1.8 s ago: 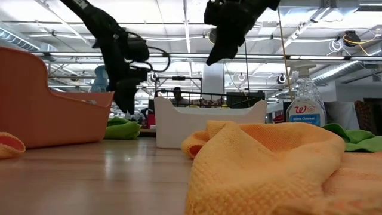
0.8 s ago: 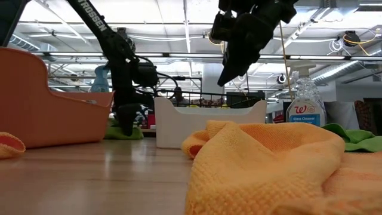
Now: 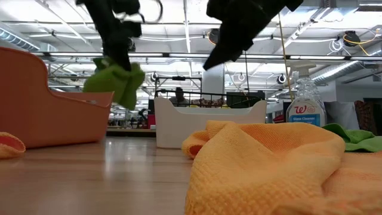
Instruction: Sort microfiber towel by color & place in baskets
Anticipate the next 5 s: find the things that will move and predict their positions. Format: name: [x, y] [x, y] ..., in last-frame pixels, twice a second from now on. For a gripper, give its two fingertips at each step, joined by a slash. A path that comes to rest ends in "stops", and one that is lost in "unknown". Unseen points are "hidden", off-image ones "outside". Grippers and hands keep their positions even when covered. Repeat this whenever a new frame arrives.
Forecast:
green microfiber towel: [115, 82] [121, 50] [133, 31] [153, 29] [156, 27] [186, 51] [209, 78] [208, 98] [208, 105] [208, 107] [209, 112]
robot's left gripper: [130, 72]/[130, 72] [133, 33]/[133, 33] [141, 13]/[140, 13] [157, 1]/[156, 1] outside [146, 24]/[142, 21] [137, 46]/[133, 44] [177, 26]/[174, 16] [188, 66]/[187, 63] [186, 49]/[184, 41] [169, 29]/[161, 16]
robot's right gripper: [206, 67]/[206, 67] [177, 23]/[177, 24] outside/[174, 6] [158, 15]/[166, 21] [157, 18]/[160, 19] [187, 46]/[187, 46] [206, 82]/[206, 82] [206, 102]/[208, 101] [223, 96]/[223, 96] [201, 69]/[201, 70] [202, 135]/[202, 135]

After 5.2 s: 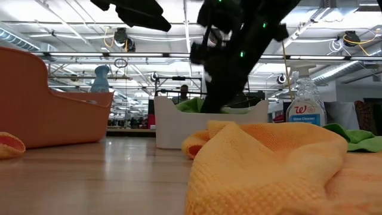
green microfiber towel: [347, 139] [347, 139] [347, 139] [347, 139] [347, 140] [335, 132] [315, 104] [286, 48] [243, 13] [228, 8] [229, 7]
robot's left gripper: [168, 27]/[159, 14] [160, 30]/[149, 17] [162, 26]/[152, 10] [163, 24]/[154, 8] [164, 22]/[155, 6] [167, 21]/[158, 4] [188, 4]/outside outside outside outside outside
robot's right gripper: [201, 120]/[201, 120] [255, 90]/[255, 90] [335, 141]/[333, 136] [325, 123]/[324, 115] [347, 154]/[343, 143] [340, 150]/[340, 150] [314, 98]/[314, 98] [290, 28]/[290, 28] outside outside outside

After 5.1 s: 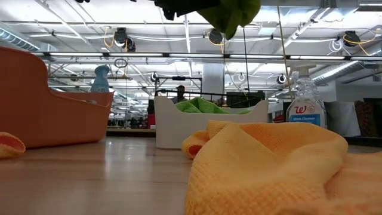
green microfiber towel: [230, 7] [237, 3] [226, 8] [233, 37] [216, 92] [211, 101] [213, 98] [211, 105] [205, 112] [204, 109] [204, 109]
white plastic basket: [211, 125] [211, 125] [211, 125] [211, 125] [211, 125] [211, 125] [211, 125] [211, 125] [203, 125] stops
robot's left gripper: outside outside outside [164, 29]/[161, 21] [159, 22]/[153, 12] [156, 20]/[150, 8] [151, 15]/[141, 0] outside outside outside outside
robot's right gripper: outside outside outside [222, 26]/[222, 26] [209, 94]/[209, 94] [203, 103]/[206, 104] [233, 69]/[236, 76] [212, 85]/[212, 86] [204, 129]/[204, 129] [215, 86]/[217, 88] [221, 66]/[225, 71]

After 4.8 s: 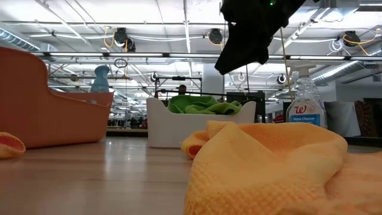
orange microfiber towel: [8, 146] [7, 146] [13, 137] [18, 129] [38, 86] [80, 10] [76, 21] [61, 59] [54, 97] [51, 106] hidden
robot's left gripper: outside outside outside outside outside outside [90, 20]/[91, 19] [60, 64]/[62, 65] [56, 97]/[58, 98] [55, 107]/[61, 111] [55, 94]/[65, 99]
robot's right gripper: [218, 69]/[222, 72] [227, 58]/[230, 65] [231, 30]/[232, 41] [242, 16]/[240, 30] outside/[233, 16] outside outside outside [281, 7]/[268, 26] [316, 69]/[296, 78] [310, 132]/[292, 129]

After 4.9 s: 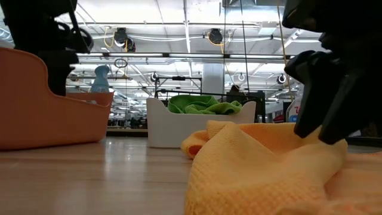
orange microfiber towel: [281, 170] [279, 169] [277, 168] [280, 163] [270, 150] [224, 96] [188, 69] [179, 39] [167, 6] [158, 1] hidden
robot's left gripper: [53, 100]/[62, 106] [77, 63]/[85, 61] [113, 30]/[115, 10] [157, 30]/[162, 7] [181, 44]/[191, 20] [186, 29]/[196, 2] [170, 50]/[172, 21] [184, 10]/outside outside outside outside
robot's right gripper: [319, 133]/[298, 129] [330, 177]/[294, 162] [318, 186]/[309, 181] [298, 155]/[297, 155] [273, 127]/[273, 127] [229, 32]/[229, 32] outside outside outside outside outside

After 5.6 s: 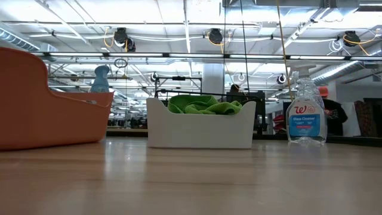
orange microfiber towel: hidden hidden hidden hidden [80, 32] [56, 67] [54, 84] [57, 81] [60, 75] [63, 88] [64, 98]
robot's left gripper: outside outside outside outside [72, 44]/[73, 43] [42, 78]/[42, 77] [42, 90]/[44, 90] [47, 71]/[50, 70] [59, 61]/[60, 61] [52, 76]/[55, 78] [52, 90]/[55, 93]

